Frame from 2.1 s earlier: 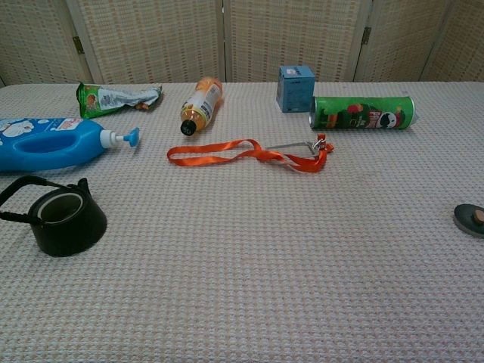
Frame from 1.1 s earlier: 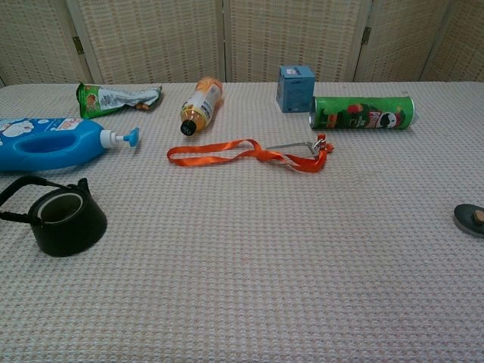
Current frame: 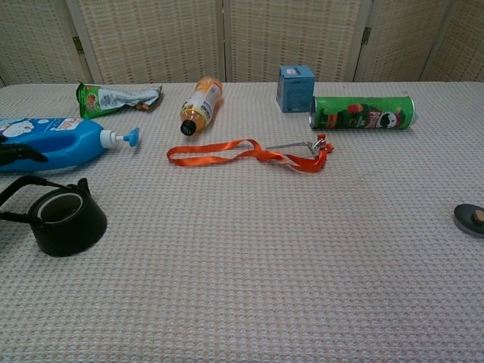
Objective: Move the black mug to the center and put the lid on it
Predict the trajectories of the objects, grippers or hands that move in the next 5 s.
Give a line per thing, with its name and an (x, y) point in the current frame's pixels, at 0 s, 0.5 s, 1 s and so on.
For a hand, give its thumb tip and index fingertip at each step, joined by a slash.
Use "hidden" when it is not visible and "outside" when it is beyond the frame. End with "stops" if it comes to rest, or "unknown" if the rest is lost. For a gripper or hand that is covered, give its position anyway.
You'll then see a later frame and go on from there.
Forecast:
black teapot-style mug with handle: (65, 218) (73, 216) (84, 214) (93, 215) (138, 212) (206, 203) (269, 197) (298, 200) (295, 205) stops
left robot hand: (0, 210)/(47, 160) (29, 205)/(62, 167) (51, 193)/(74, 172) (67, 184)/(87, 171) (101, 168)/(123, 156) (180, 155)/(201, 145) (258, 151)/(269, 134) (297, 154)/(302, 140) (287, 164)/(290, 152) (258, 181)/(313, 112) (185, 158)/(233, 84)

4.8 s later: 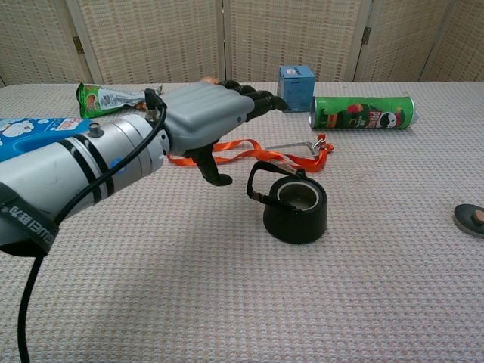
black lid with wooden knob: (475, 220) (475, 220) (475, 220) (475, 220) (475, 220) (475, 220) (473, 218) (471, 215) (412, 178) (337, 173) (311, 182)
left robot hand: (231, 180)/(287, 107) (116, 124)/(151, 50) outside outside outside outside outside outside outside outside outside
right robot hand: outside outside outside outside (482, 225)/(465, 178) (482, 234)/(461, 196) (482, 234)/(462, 200) (482, 231)/(463, 198) (425, 195)/(401, 162) (350, 188)/(326, 158) (323, 198)/(298, 168)

